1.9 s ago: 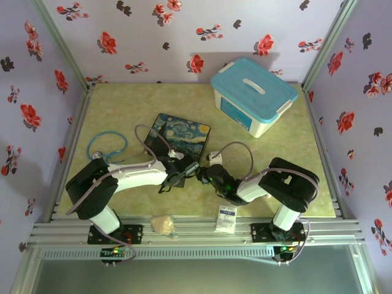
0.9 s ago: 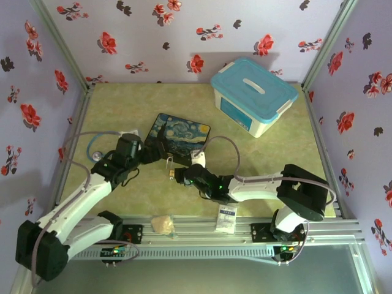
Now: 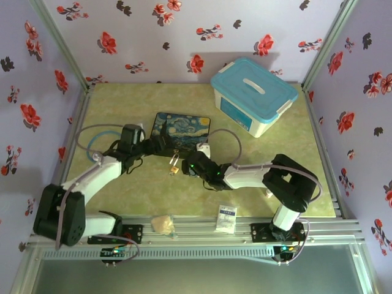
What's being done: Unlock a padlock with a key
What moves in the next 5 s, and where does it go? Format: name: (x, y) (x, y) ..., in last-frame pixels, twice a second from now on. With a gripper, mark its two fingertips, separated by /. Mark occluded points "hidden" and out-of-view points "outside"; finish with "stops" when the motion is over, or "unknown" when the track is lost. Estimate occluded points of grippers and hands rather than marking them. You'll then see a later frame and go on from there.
Starry Night tin box: (179, 136) (179, 136) (179, 136) (180, 136) (181, 136) (182, 135) (184, 134) (185, 133) (185, 131) (186, 129) (187, 129)
brass padlock with key: (175, 165) (173, 165) hidden hidden hidden (180, 163) (180, 161) (179, 159) (180, 156) (184, 153) (189, 151)
robot's left gripper: (146, 145)/(161, 140) (143, 157)/(156, 150) (142, 167)/(155, 160) (143, 167)/(155, 159) (143, 166)/(155, 159) (142, 158)/(156, 151) (146, 135)/(161, 131) (154, 131)/(161, 130) (156, 130)/(161, 129) (153, 131)/(163, 130) (157, 125)/(169, 122)
robot's right gripper: (188, 163)/(201, 162) (176, 166)/(189, 165) (173, 169)/(185, 168) (175, 167)/(184, 168) (178, 166)/(183, 167) (182, 166)/(183, 167) (181, 164)/(182, 165) (178, 162)/(179, 163) (180, 155)/(181, 156) (183, 153)/(184, 154) (185, 152)/(186, 153)

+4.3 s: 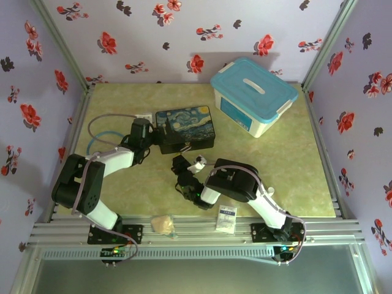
brass padlock with key: (182, 153) (187, 152) (191, 151) (197, 149) (203, 147) (209, 142) (210, 152) (215, 167) (220, 169) stops
robot's left gripper: (155, 130)/(162, 129) (156, 121)/(168, 118) (159, 124)/(168, 122) (159, 121)/(166, 120) (159, 121)/(166, 120) (158, 120)/(167, 119) (159, 116)/(170, 113) (149, 114)/(162, 110) (145, 119)/(156, 114) (142, 124)/(154, 119) (111, 139)/(132, 131)
robot's right gripper: (181, 153)/(182, 154) (184, 153)/(185, 154) (188, 150)/(189, 151) (197, 147)/(198, 148) (202, 142)/(203, 143) (213, 137)/(214, 138) (207, 157)/(209, 158) (214, 170)/(216, 171) (220, 173)/(223, 174) (223, 170)/(231, 171) (252, 137)/(275, 140)

